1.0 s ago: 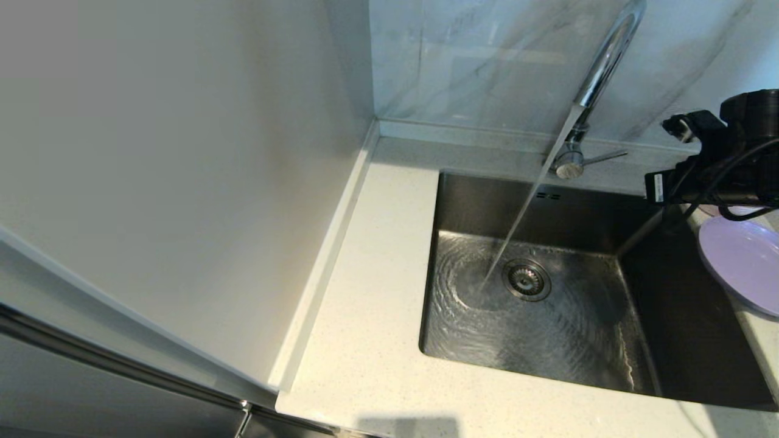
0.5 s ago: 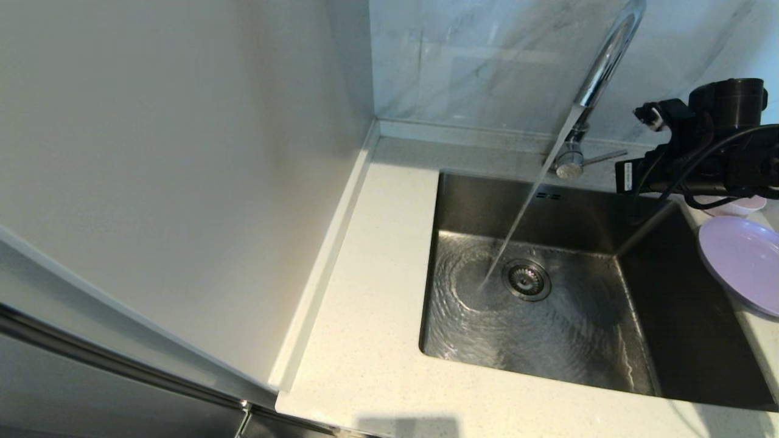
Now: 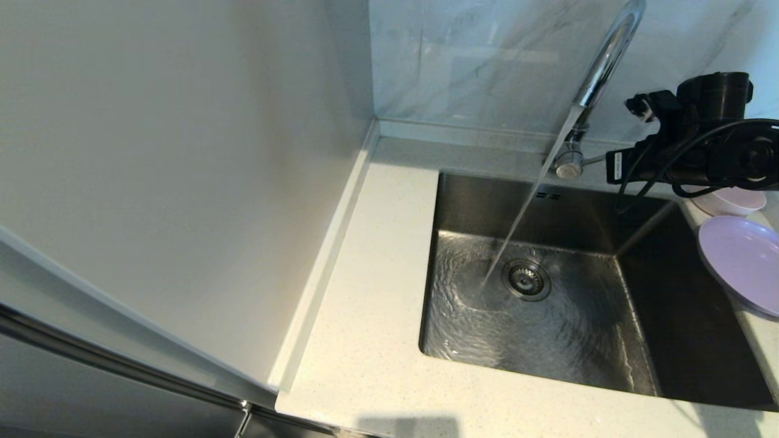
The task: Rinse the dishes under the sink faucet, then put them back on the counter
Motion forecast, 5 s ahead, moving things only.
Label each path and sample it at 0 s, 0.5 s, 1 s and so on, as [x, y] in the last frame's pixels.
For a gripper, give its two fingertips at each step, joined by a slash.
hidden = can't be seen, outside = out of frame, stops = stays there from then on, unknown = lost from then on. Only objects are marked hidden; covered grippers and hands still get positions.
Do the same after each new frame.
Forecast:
robot's right gripper: [614, 166]/[615, 166] [611, 160]/[612, 159] [613, 152]/[614, 152] [632, 171]/[633, 171] [711, 192]/[713, 192] outside outside outside outside outside outside

